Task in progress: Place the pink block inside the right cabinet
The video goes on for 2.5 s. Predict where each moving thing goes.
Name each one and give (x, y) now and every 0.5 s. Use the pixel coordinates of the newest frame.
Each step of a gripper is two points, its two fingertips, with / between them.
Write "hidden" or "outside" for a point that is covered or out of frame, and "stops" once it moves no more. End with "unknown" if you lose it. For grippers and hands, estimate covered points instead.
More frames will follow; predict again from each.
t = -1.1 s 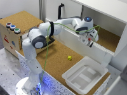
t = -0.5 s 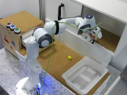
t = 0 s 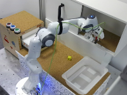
gripper: (98, 38)/(96, 36) (99, 38)/(96, 37) (98, 38)/(93, 34) (90, 42)/(85, 37) (78, 48)/(73, 44) (70, 54)/(63, 51)

